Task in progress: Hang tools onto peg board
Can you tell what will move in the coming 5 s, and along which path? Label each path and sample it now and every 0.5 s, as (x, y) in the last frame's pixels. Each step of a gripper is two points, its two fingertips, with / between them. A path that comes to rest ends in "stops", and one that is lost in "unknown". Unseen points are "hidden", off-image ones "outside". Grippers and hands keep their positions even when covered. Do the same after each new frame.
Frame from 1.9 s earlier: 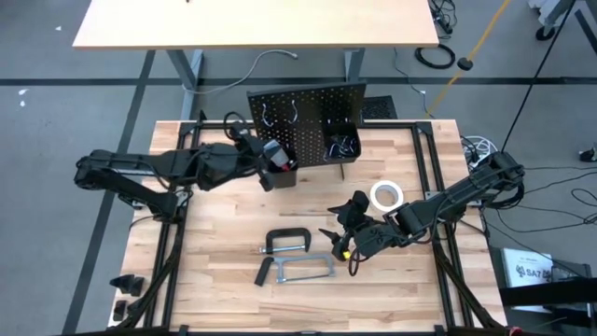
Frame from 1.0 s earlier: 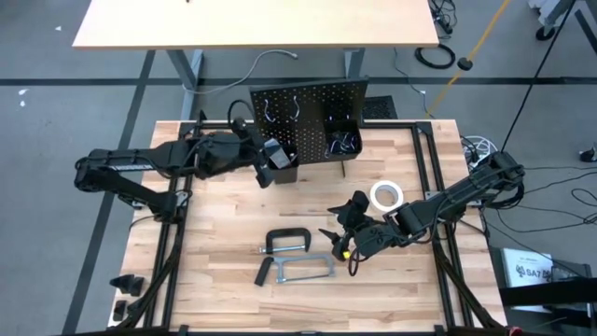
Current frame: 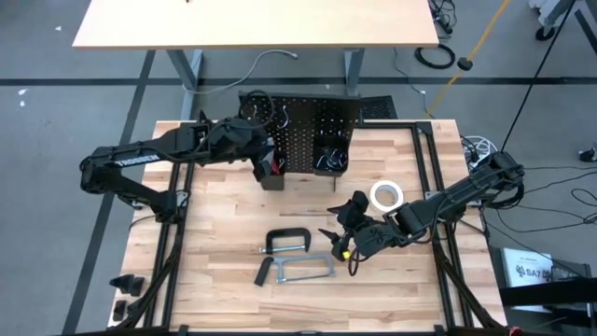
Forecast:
robot's left gripper: (274, 142)/(275, 145) (277, 143)/(278, 146) (270, 140)/(277, 151) (263, 140)/(270, 153) (248, 153)/(254, 168) (246, 174)/(253, 187) (246, 190)/(252, 204) (244, 187)/(251, 200) (244, 188)/(251, 202) (247, 192)/(253, 205) (250, 199)/(254, 213)
robot's right gripper: (319, 229)/(327, 210) (319, 229)/(327, 211) (319, 229)/(328, 211) (320, 229)/(328, 211) (327, 227)/(336, 209) (343, 214)/(354, 199) (347, 206)/(357, 194) (350, 177)/(350, 177) (346, 175)/(346, 175) (344, 185)/(344, 185) (345, 208)/(345, 208)

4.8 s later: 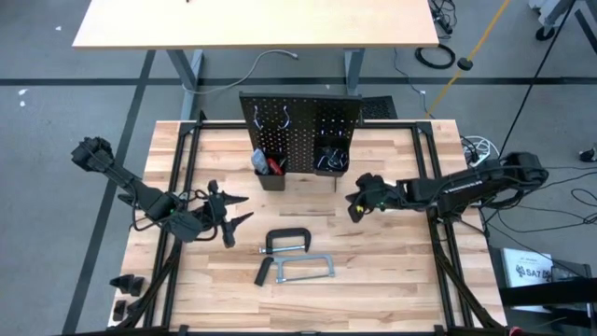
black C-clamp: (286, 240) (286, 240) (286, 240) (286, 240) (286, 240) (286, 240) (286, 240) (285, 242) (280, 239) (284, 230) (286, 226)
robot's left gripper: (249, 198)/(254, 212) (252, 204)/(255, 219) (253, 206)/(257, 221) (256, 214)/(258, 229) stops
robot's right gripper: (345, 197)/(345, 197) (344, 227)/(344, 227) (350, 244)/(350, 244) (344, 257)/(345, 254) (324, 269)/(324, 255) (309, 248)/(312, 236) (298, 235)/(303, 225) (293, 238)/(297, 228) (296, 241)/(298, 236) (298, 231)/(300, 225) (300, 222)/(302, 216)

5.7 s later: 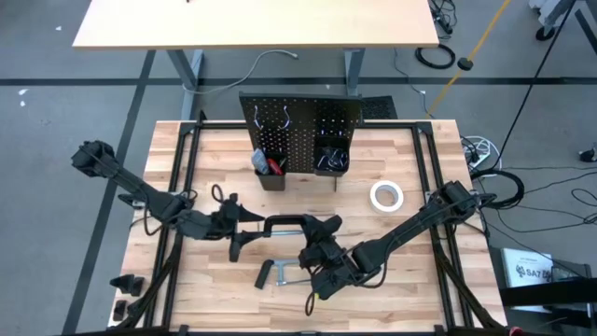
robot's left gripper: (266, 219)/(267, 233) (272, 220)/(273, 234) (272, 228)/(272, 231) (272, 226)/(272, 229) (278, 218)/(279, 233) (276, 219)/(276, 234) (276, 218)/(276, 233) (275, 217)/(276, 232) (275, 221)/(276, 227) stops
robot's right gripper: (302, 219)/(304, 214) (301, 219)/(303, 214) (302, 218)/(304, 214) (302, 218)/(304, 214) (302, 217)/(304, 212) (302, 216)/(304, 212) (302, 216)/(304, 212) (302, 216)/(304, 212) (303, 215)/(306, 211) (304, 215)/(306, 211) (309, 239)/(321, 223)

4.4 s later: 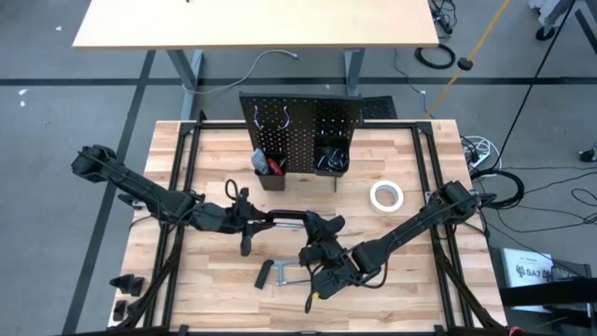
black C-clamp: (288, 219) (288, 219) (278, 206) (265, 178) (262, 155) (265, 141) (269, 136) (274, 131) (271, 124) stops
robot's left gripper: (276, 220)/(276, 224) (276, 219)/(276, 223) (262, 207)/(262, 211) (246, 177)/(246, 182) (248, 153)/(249, 157) (249, 144)/(249, 147) (250, 137)/(250, 141) (260, 133)/(260, 137) stops
robot's right gripper: (304, 215)/(306, 211) (303, 232)/(314, 218) (334, 255)/(349, 235) (333, 250)/(349, 230) (332, 244)/(347, 226) (332, 243)/(347, 225) (331, 242)/(347, 224) (327, 239)/(342, 221) stops

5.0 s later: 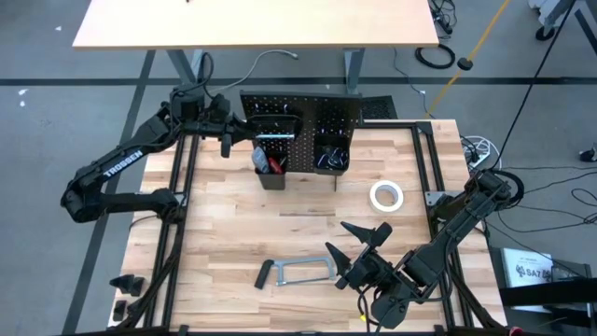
robot's left gripper: (258, 130)/(258, 133) (257, 129)/(258, 134) (257, 127)/(258, 133) (257, 128)/(258, 133) (253, 129)/(255, 134) (249, 125)/(253, 135) (245, 121)/(249, 132) (239, 119)/(243, 131) (235, 121)/(236, 123) (240, 123)/(240, 124) (249, 127)/(249, 127)

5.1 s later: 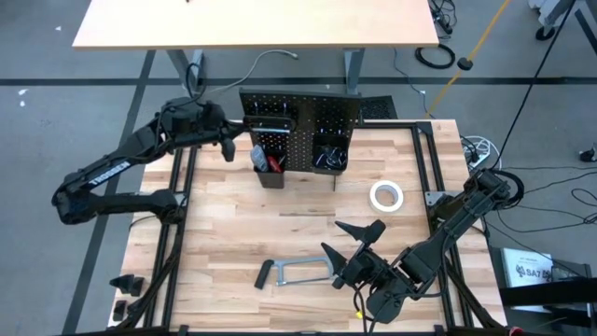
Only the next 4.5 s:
small hacksaw with black handle: (295, 271) (295, 271) (295, 271) (295, 271) (295, 271) (295, 271) (294, 270) (291, 266) (289, 250) (287, 244)
robot's left gripper: (248, 127)/(248, 127) (239, 131)/(239, 131) (241, 162)/(241, 162) (253, 236)/(253, 236) (261, 264)/(261, 264) (269, 273)/(269, 273) (270, 274)/(270, 274) (270, 274)/(270, 274) (278, 254)/(277, 263) (273, 229)/(278, 236)
robot's right gripper: (323, 242)/(336, 222) (323, 242)/(336, 222) (321, 249)/(331, 225) (320, 277)/(321, 252) (317, 268)/(318, 246) (322, 263)/(327, 245) (324, 262)/(327, 251) (319, 263)/(319, 262) (315, 253)/(315, 253) (312, 244)/(314, 236)

